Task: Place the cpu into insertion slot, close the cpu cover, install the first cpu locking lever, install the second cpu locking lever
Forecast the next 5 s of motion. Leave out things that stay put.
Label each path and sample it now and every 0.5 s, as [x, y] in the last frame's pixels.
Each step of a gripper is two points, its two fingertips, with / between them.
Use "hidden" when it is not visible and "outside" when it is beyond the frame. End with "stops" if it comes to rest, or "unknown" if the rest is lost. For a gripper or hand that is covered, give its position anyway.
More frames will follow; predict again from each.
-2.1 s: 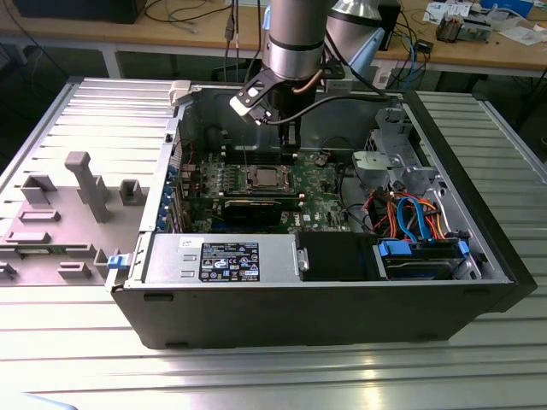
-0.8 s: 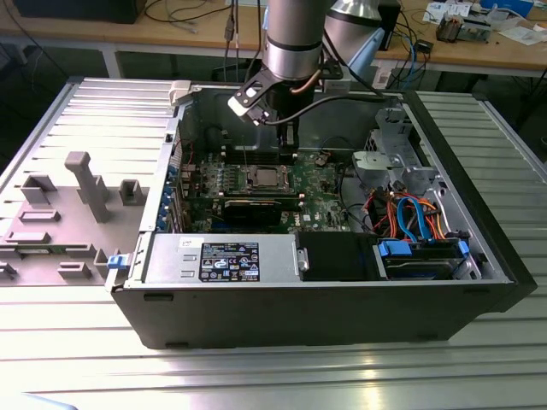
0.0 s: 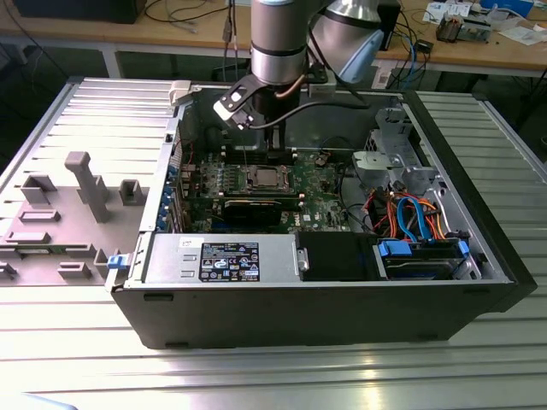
gripper: [272, 164]/[272, 164] [263, 167]/[263, 167] [256, 171]/[256, 171] [255, 175]/[255, 175] [254, 177]/[254, 177] [254, 175]/[254, 175] [264, 176]/[264, 175] stops

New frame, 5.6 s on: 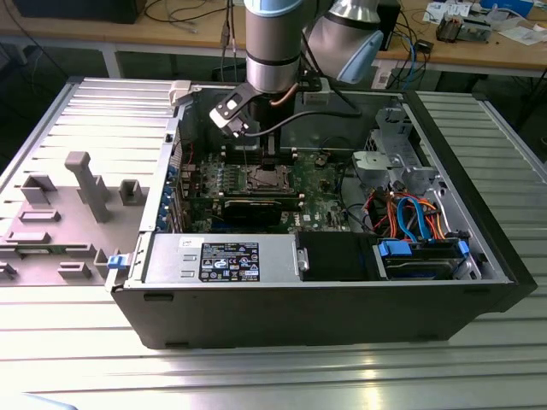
gripper: [269, 168]/[269, 168] [269, 161]/[269, 161] [270, 155]/[270, 155] [270, 152]/[270, 152] stops

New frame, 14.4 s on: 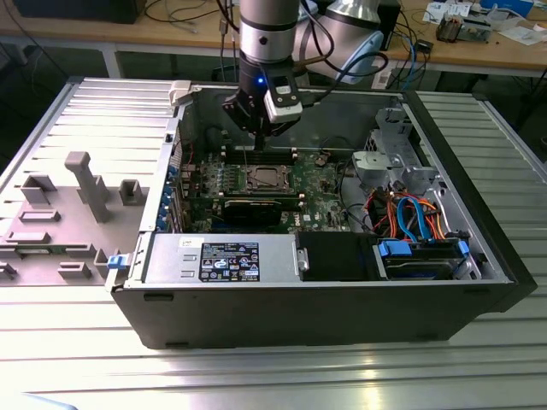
gripper: [260, 149]/[259, 149] [258, 149]/[258, 149] [258, 149]/[258, 149] [255, 150]/[254, 150] [252, 150]/[252, 150] [252, 150]/[252, 150] [252, 150]/[252, 150] [252, 150]/[251, 150] [251, 150]/[250, 150] [248, 150]/[247, 150] [245, 151]/[244, 151]

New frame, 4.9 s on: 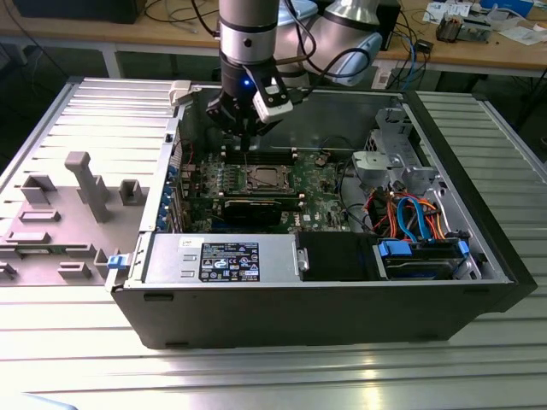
gripper: [246, 150]/[245, 150] [239, 151]/[238, 151] [237, 151]/[236, 151] [236, 151]/[236, 151] [236, 151]/[236, 151] [234, 151]/[234, 151] [230, 151]/[230, 151] [230, 150]/[230, 150] stops

